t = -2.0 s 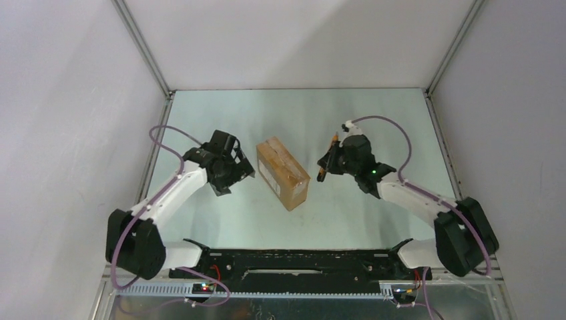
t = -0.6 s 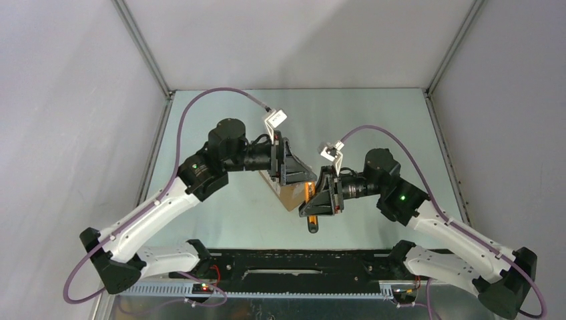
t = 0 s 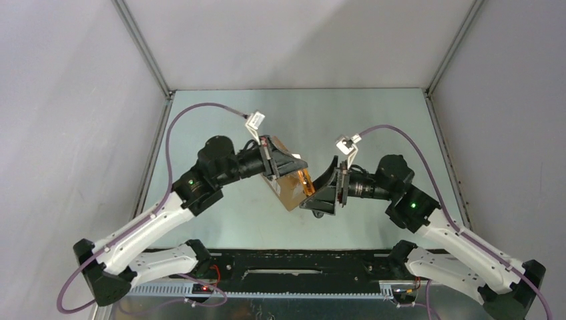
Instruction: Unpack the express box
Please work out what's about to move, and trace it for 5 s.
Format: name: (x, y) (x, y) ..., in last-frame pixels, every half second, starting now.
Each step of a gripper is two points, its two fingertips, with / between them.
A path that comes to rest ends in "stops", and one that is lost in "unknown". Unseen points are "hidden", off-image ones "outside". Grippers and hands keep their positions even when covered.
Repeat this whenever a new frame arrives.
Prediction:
orange utility knife: (310, 190) (308, 180) (306, 171) (306, 168) (314, 173) (319, 203) (320, 221) (325, 212) (331, 201) stops
robot's left gripper: (306, 162)/(306, 162) (296, 151)/(296, 151) (289, 145)/(289, 145) (281, 142)/(281, 142) (255, 140)/(271, 136) (292, 162)/(303, 180) (309, 208)/(309, 224) (316, 218)/(316, 218) (332, 198)/(332, 198) (332, 198)/(332, 198) (326, 203)/(326, 203)
robot's right gripper: (300, 202)/(303, 189) (301, 188)/(301, 186) (300, 179)/(299, 179) (306, 172)/(306, 172) (331, 157)/(332, 157) (327, 220)/(328, 218) (333, 223)/(333, 220) (334, 213)/(336, 205) (332, 185)/(336, 181) (333, 176)/(335, 173) (336, 181)/(338, 177)

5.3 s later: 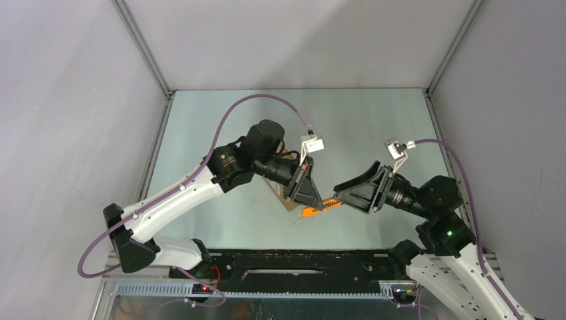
orange utility knife: (330, 204) (329, 203) (329, 202) (328, 202) (329, 203) (330, 205) (335, 203) (339, 200) (339, 194) (333, 192) (327, 194)
robot's left gripper: (323, 205)/(323, 205) (322, 206)/(322, 206) (319, 206)/(319, 206) (322, 204)/(322, 204) (323, 204)/(323, 204) (324, 205)/(324, 205) (318, 188)/(326, 197) (260, 156)/(284, 149) (257, 157)/(280, 147) (261, 163)/(286, 152) (263, 168)/(287, 157)
robot's right gripper: (333, 193)/(333, 186) (335, 201)/(332, 194) (332, 202)/(330, 197) (332, 203)/(332, 198) (331, 201)/(333, 198) (332, 200)/(333, 196) (336, 195)/(338, 194) (340, 199)/(342, 200) (341, 190)/(342, 192) (335, 187)/(336, 189) (325, 191)/(327, 193)

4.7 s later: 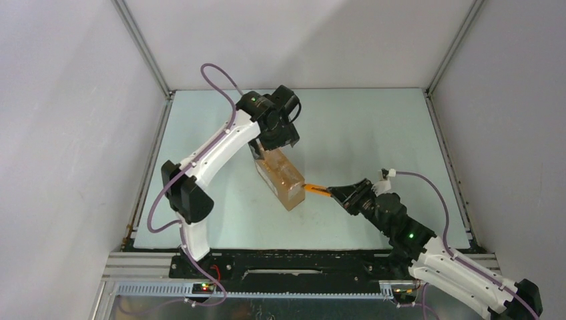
brown cardboard box: (279, 174) (279, 179) (281, 184) (291, 181) (293, 177) (299, 172) (299, 171) stops
orange utility knife: (329, 193) (325, 194) (325, 194) (336, 191) (335, 187) (338, 182) stops
robot's left gripper: (264, 157)/(290, 146) (260, 175)/(285, 164) (268, 189)/(284, 177) (281, 187)/(295, 174) (284, 185)/(295, 169) (292, 179)/(301, 162) stops
robot's right gripper: (328, 189)/(330, 191) (324, 191)/(325, 192) (324, 191)/(326, 192) (337, 189)/(338, 190) (339, 184)/(340, 185) (340, 178)/(341, 180) stops

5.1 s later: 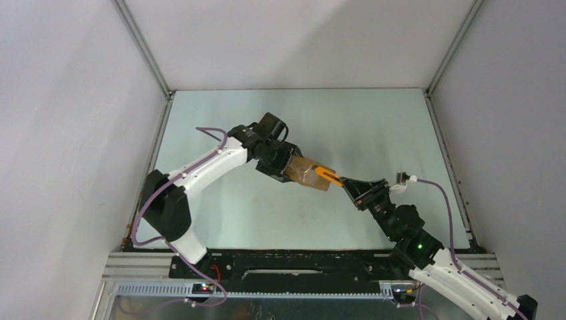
brown cardboard box: (303, 171) (302, 171) (301, 171) (300, 171) (297, 172) (290, 174) (283, 179) (283, 179) (281, 177) (279, 168) (280, 171)
orange utility knife: (339, 181) (340, 180) (341, 180) (340, 180) (335, 181) (329, 183) (323, 185) (322, 185) (320, 190) (314, 199) (314, 201)
robot's left gripper: (294, 179)/(303, 161) (296, 179)/(304, 161) (295, 179)/(303, 161) (295, 179)/(303, 161) (292, 179)/(300, 162) (282, 182)/(292, 165) (273, 186)/(283, 170) (272, 185)/(283, 169) (270, 186)/(281, 170) (271, 175)/(280, 158) (272, 183)/(283, 167)
robot's right gripper: (341, 178)/(341, 179) (343, 176)/(344, 178) (342, 176)/(342, 177) (342, 177)/(343, 179) (336, 178)/(337, 179) (329, 181)/(330, 182) (322, 183)/(323, 184) (323, 185)/(323, 186) (320, 187)/(321, 188) (312, 203)/(312, 204) (316, 200)/(316, 201)

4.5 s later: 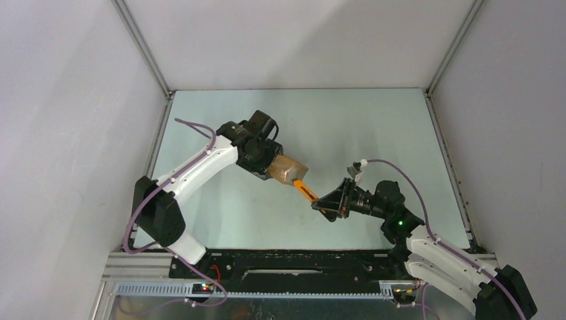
brown cardboard box: (279, 167) (280, 171) (281, 175) (282, 177) (282, 177) (282, 177) (281, 177) (280, 177) stops
orange utility knife: (314, 200) (314, 201) (313, 203) (312, 204) (311, 204) (311, 204) (309, 204) (305, 207) (301, 209) (299, 211) (296, 212)
robot's left gripper: (271, 174)/(281, 157) (272, 183)/(283, 167) (272, 183)/(284, 168) (272, 184)/(284, 168) (272, 184)/(284, 168) (272, 184)/(284, 168) (272, 184)/(284, 168) (270, 184)/(282, 169) stops
robot's right gripper: (312, 203)/(313, 205) (315, 200)/(316, 201) (312, 207)/(313, 208) (309, 208)/(310, 209) (309, 207)/(310, 208) (308, 208)/(309, 209) (306, 209)/(307, 210) (300, 212)/(302, 213) (299, 213)/(300, 214) (297, 214)/(298, 215) (292, 218)/(293, 219)

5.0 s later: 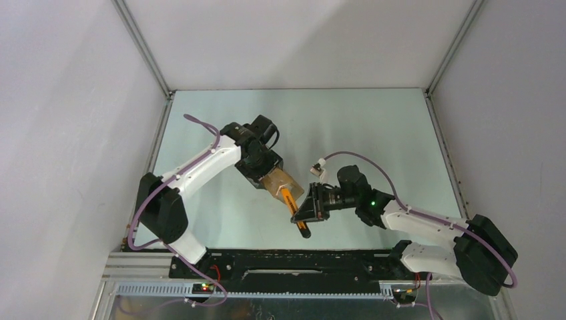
orange utility knife: (296, 212) (304, 205) (312, 197) (312, 186) (310, 179) (310, 179) (310, 174) (310, 167) (309, 170) (309, 168) (310, 164)
robot's left gripper: (267, 187)/(281, 173) (263, 187)/(279, 173) (261, 166)/(284, 151) (282, 155)/(298, 148) (301, 152)/(306, 150) (306, 149)/(306, 148) (305, 147)/(305, 147) (303, 159)/(310, 155) (303, 145)/(308, 141) (307, 148)/(309, 146) (308, 145)/(309, 144)
robot's right gripper: (291, 219)/(293, 219) (299, 214)/(301, 215) (307, 207)/(308, 207) (306, 184)/(306, 184) (303, 182)/(303, 182) (304, 183)/(305, 183) (305, 178)/(305, 179) (306, 170)/(306, 171) (304, 176)/(304, 176) (304, 171)/(304, 172) (305, 168)/(305, 169)

